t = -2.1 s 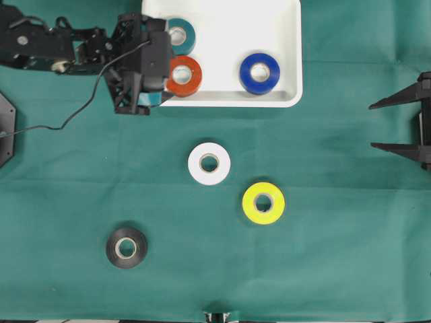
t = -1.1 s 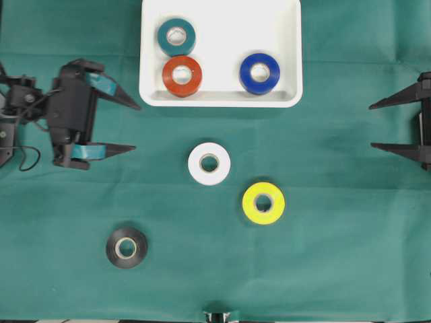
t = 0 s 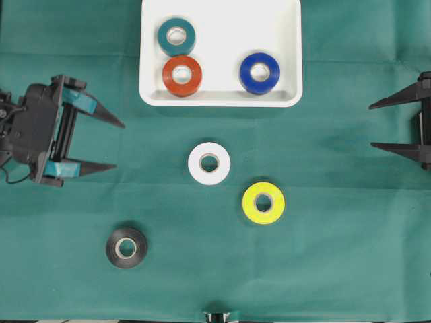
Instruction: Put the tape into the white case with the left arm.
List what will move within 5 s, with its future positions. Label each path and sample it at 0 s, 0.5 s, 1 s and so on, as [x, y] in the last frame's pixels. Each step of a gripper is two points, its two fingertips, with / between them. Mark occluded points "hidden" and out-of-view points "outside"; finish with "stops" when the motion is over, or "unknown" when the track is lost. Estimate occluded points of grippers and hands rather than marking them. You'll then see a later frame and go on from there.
black tape roll: [127, 248] [127, 248] [127, 248] [127, 248] [127, 248] [127, 248] [128, 246] [131, 242] [137, 246] [150, 240] [166, 214]
robot's left gripper: [123, 124]/[112, 169] [115, 154]/[99, 195] [112, 165]/[94, 205] [119, 178]/[100, 216] [137, 202]/[118, 238] [149, 212]/[131, 246] [148, 213]/[132, 244] [142, 224]/[137, 234] [149, 229]/[144, 238] [155, 233]/[150, 243] [173, 195]/[170, 206]

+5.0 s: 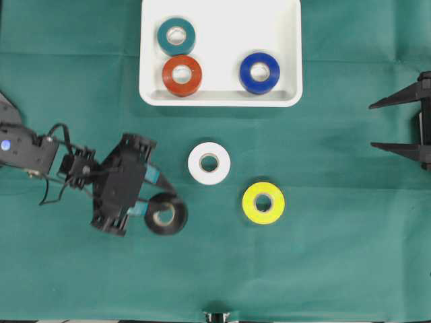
black tape roll: [166, 214] [184, 164] [202, 115] [209, 76] [213, 40] [214, 34] [214, 32] [216, 29] stops
robot's left gripper: [173, 195]/[170, 206] [191, 146]/[189, 157] [206, 89]/[206, 100] [215, 44]/[216, 56] [215, 13]/[217, 24] [213, 11]/[215, 22] outside/[218, 37] outside/[218, 40] [197, 27]/[201, 71] [170, 53]/[171, 98] [147, 62]/[147, 107]

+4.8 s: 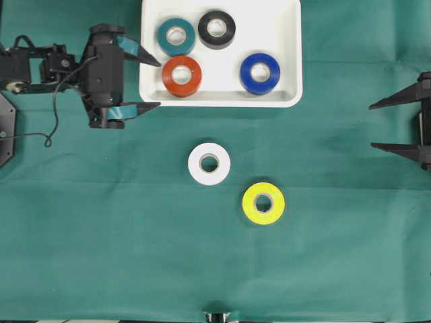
robot's left gripper: [158, 61]/[158, 105] [132, 66]/[132, 111] [133, 94]/[127, 139] [131, 102]/[124, 147] [145, 114]/[135, 158] [184, 137]/[171, 179] [223, 165]/[206, 205] [243, 182]/[225, 220] [263, 195]/[244, 232] [267, 200]/[249, 235] [262, 212]/[254, 227]

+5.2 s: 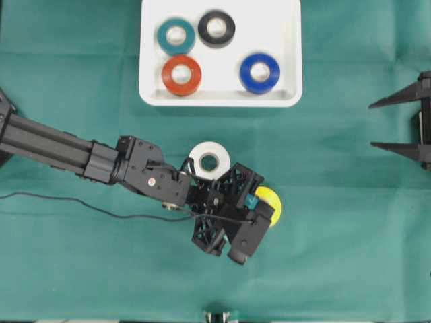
yellow tape roll: [261, 207] [260, 205] [260, 188] [261, 144] [262, 89] [261, 60] [260, 46] [262, 39] [266, 44] stops
robot's left gripper: [262, 214]/[256, 225] [261, 212]/[254, 223] [260, 206]/[254, 218] [266, 153]/[261, 166] [267, 92]/[264, 105] [266, 46]/[266, 60] [264, 43]/[263, 57] [265, 29]/[263, 70] [262, 32]/[259, 72] [243, 52]/[239, 93] [212, 69]/[206, 110]

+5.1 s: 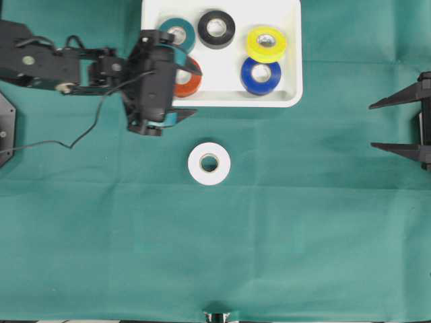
white tape roll: [209, 164] [209, 164] [209, 164] [209, 164] [209, 164] [209, 164] [209, 164] [211, 164] [209, 159] [207, 149] [213, 105]
robot's left gripper: [201, 70]/[195, 111] [161, 74]/[159, 116] [151, 80]/[149, 122] [167, 115]/[159, 155] [197, 138]/[185, 176] [210, 152]/[198, 188] [217, 160]/[205, 195] [213, 171]/[209, 184] [214, 168]/[209, 182] [208, 160]/[203, 174] [219, 104]/[217, 118]

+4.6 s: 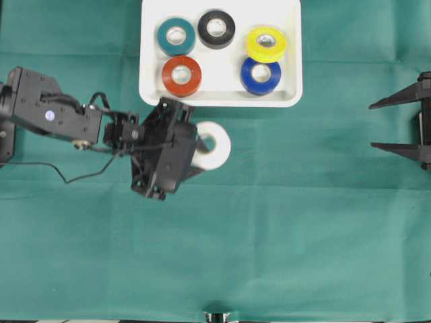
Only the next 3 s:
white tape roll: [207, 145] [215, 94] [218, 72] stops
robot's left gripper: [209, 151]/[205, 165] [221, 94]/[219, 108] [221, 78]/[221, 92] [222, 65]/[221, 104] [217, 65]/[216, 102] [194, 104]/[188, 142] [181, 117]/[173, 155]

